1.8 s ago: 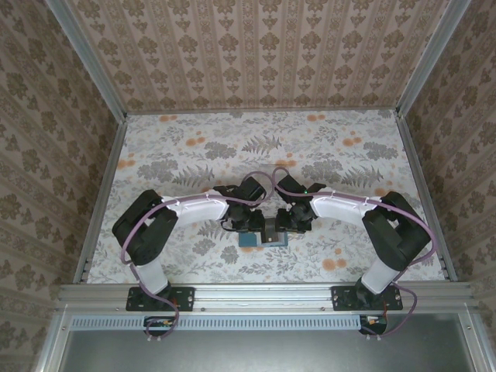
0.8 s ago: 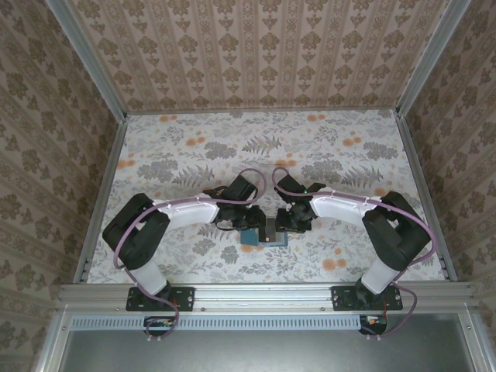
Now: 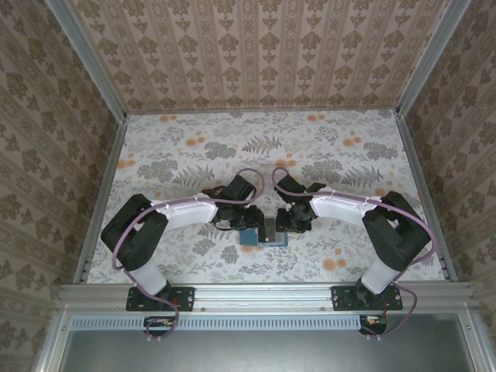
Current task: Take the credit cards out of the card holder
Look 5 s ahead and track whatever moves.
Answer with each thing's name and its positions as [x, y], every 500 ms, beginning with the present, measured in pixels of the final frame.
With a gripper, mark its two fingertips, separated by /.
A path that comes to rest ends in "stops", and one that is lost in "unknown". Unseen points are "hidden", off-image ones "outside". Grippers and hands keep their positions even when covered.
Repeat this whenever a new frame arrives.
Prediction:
black credit card: [267, 230] [267, 230] [267, 229] [266, 229] [265, 229] [260, 228] [256, 227] [260, 230] [260, 228] [259, 223] [259, 202]
robot's left gripper: [256, 225]/[262, 224] [258, 227]/[263, 226] [260, 226]/[262, 226] [258, 226]/[259, 226] [259, 226]/[259, 226] [253, 223]/[253, 223] [249, 222]/[249, 222] [254, 226]/[257, 226] [259, 228]/[259, 228] [256, 221]/[256, 221] [257, 201]/[257, 201]
robot's right gripper: [281, 230]/[290, 230] [281, 230]/[290, 230] [287, 230]/[295, 230] [282, 226]/[290, 226] [272, 228]/[278, 229] [275, 227]/[282, 228] [276, 226]/[283, 227] [276, 226]/[283, 227] [276, 227]/[283, 228] [281, 224]/[288, 225] [289, 221]/[297, 222]

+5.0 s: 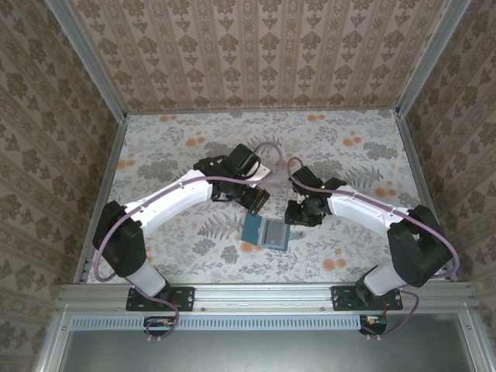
black credit card: [259, 202] [264, 183] [271, 173] [273, 177] [272, 184] [270, 188] [270, 182] stops
robot's left gripper: [257, 201]/[257, 201] [264, 183]/[264, 183] [270, 171]/[270, 171] [272, 176]/[272, 176] [271, 182]/[271, 182] [270, 184]/[269, 188] [270, 175]/[270, 182] [274, 163]/[274, 170] [270, 151]/[274, 157] [261, 167]/[268, 170] [270, 202]/[277, 204]
robot's right gripper: [289, 222]/[296, 222] [300, 216]/[307, 217] [306, 214]/[313, 216] [307, 213]/[315, 215] [308, 215]/[316, 216] [309, 216]/[317, 217] [310, 216]/[317, 217] [310, 217]/[317, 218] [309, 217]/[316, 218] [306, 217]/[314, 219] [300, 216]/[307, 218]

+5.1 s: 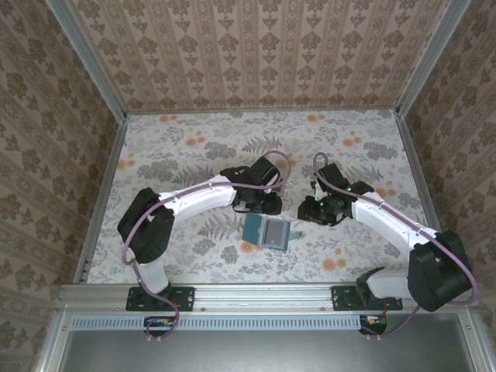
robot's left gripper: [270, 209]/[277, 210] [279, 223]/[283, 222] [281, 233]/[284, 232] [271, 232]/[280, 232] [257, 229]/[270, 232] [251, 227]/[260, 231] [257, 229]/[259, 229] [242, 227]/[251, 230] [234, 233]/[243, 236] [234, 230]/[244, 233] [234, 220]/[244, 221]
robot's right gripper: [300, 217]/[307, 219] [300, 221]/[306, 223] [299, 221]/[305, 223] [299, 221]/[305, 223] [298, 222]/[305, 223] [298, 223]/[305, 225] [297, 222]/[304, 224] [297, 222]/[304, 224] [296, 217]/[302, 218] [295, 217]/[302, 219] [288, 218]/[295, 220]

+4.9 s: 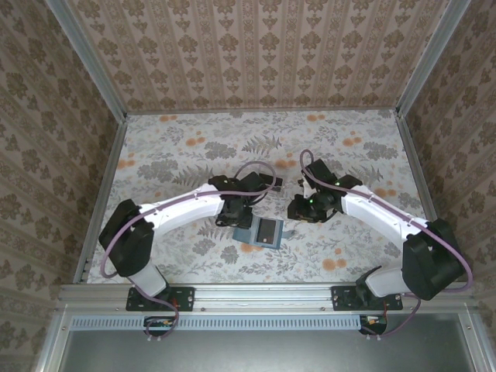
robot's left gripper: [233, 221]/[243, 223] [252, 220]/[260, 221] [250, 227]/[257, 226] [252, 233]/[259, 233] [256, 232]/[263, 231] [261, 225]/[267, 224] [265, 227]/[271, 226] [262, 229]/[268, 227] [257, 229]/[263, 228] stops
robot's right gripper: [290, 217]/[297, 218] [280, 221]/[287, 223] [274, 229]/[280, 231] [279, 231]/[286, 232] [286, 228]/[293, 229] [279, 225]/[286, 226] [278, 226]/[284, 227] [276, 227]/[283, 228] [277, 224]/[284, 226] [269, 224]/[275, 225] [268, 228]/[273, 229]

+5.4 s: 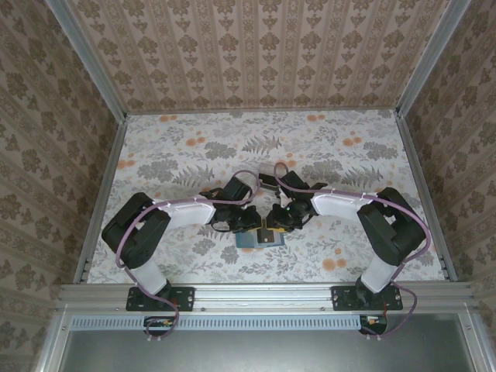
black credit card: [265, 230] [263, 231] [263, 231] [262, 231] [258, 232] [256, 234] [258, 234] [250, 227] [251, 211] [258, 194] [264, 186]
robot's left gripper: [257, 227]/[260, 226] [255, 227]/[257, 227] [255, 226]/[257, 225] [259, 226]/[259, 226] [253, 226]/[254, 226] [249, 227]/[251, 226] [257, 231]/[259, 231] [251, 227]/[251, 227] [249, 204]/[249, 204] [260, 191]/[260, 191] [267, 176]/[267, 176]
robot's right gripper: [268, 228]/[274, 229] [272, 229]/[278, 230] [272, 229]/[278, 230] [272, 229]/[278, 230] [273, 229]/[279, 230] [274, 229]/[280, 230] [274, 229]/[280, 230] [278, 229]/[284, 230] [289, 214]/[296, 215] [303, 201]/[310, 202] [307, 199]/[313, 199]

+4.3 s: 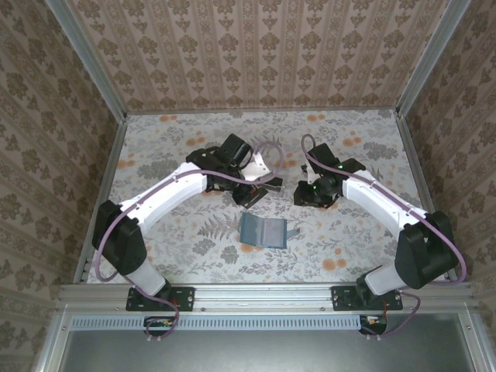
black credit card: [255, 198] [261, 189] [268, 181] [270, 181] [268, 185] [268, 188] [269, 188] [269, 188] [269, 188] [269, 188] hidden
robot's left gripper: [254, 195]/[255, 195] [264, 181]/[264, 181] [271, 173]/[271, 173] [269, 178]/[269, 178] [269, 187]/[269, 187] [270, 180]/[268, 188] [272, 153]/[273, 162] [246, 164]/[253, 166] [259, 187]/[265, 187] [275, 215]/[280, 214] [280, 227]/[287, 225]
robot's right gripper: [297, 203]/[304, 203] [306, 199]/[312, 199] [310, 203]/[316, 204] [311, 208]/[318, 209] [310, 210]/[316, 211] [309, 211]/[316, 212] [305, 210]/[311, 211] [293, 216]/[299, 218] [288, 228]/[293, 230] [293, 230]/[298, 232] [293, 231]/[298, 232]

